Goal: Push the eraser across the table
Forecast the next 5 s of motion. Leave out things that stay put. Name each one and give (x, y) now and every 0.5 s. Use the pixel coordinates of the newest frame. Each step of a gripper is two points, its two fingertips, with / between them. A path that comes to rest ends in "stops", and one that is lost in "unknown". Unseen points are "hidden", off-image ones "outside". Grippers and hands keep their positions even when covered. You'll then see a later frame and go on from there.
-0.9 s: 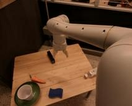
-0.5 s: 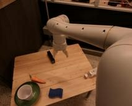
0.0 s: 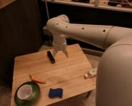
robot's right gripper: (54, 57)/(67, 56) (54, 57)/(67, 56) (54, 57)/(67, 56) (55, 54)/(68, 53) (56, 44)/(68, 44) (57, 43)/(63, 43) (59, 48)/(60, 47) (57, 50)/(58, 50) (56, 51)/(57, 51) (55, 53)/(55, 53) (54, 55)/(55, 55)

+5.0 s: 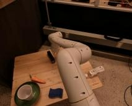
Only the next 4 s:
black and white eraser: (51, 57) (49, 58) (48, 58) (46, 59) (43, 60) (39, 62) (35, 63) (31, 65) (28, 66)
robot's right gripper: (54, 55)/(55, 55) (53, 57)/(53, 57) (50, 58)/(51, 58) (48, 58)/(49, 58) (45, 59)/(46, 58) (41, 60)/(42, 60) (38, 61)/(39, 61) (34, 64)/(35, 63) (31, 65)/(32, 64)

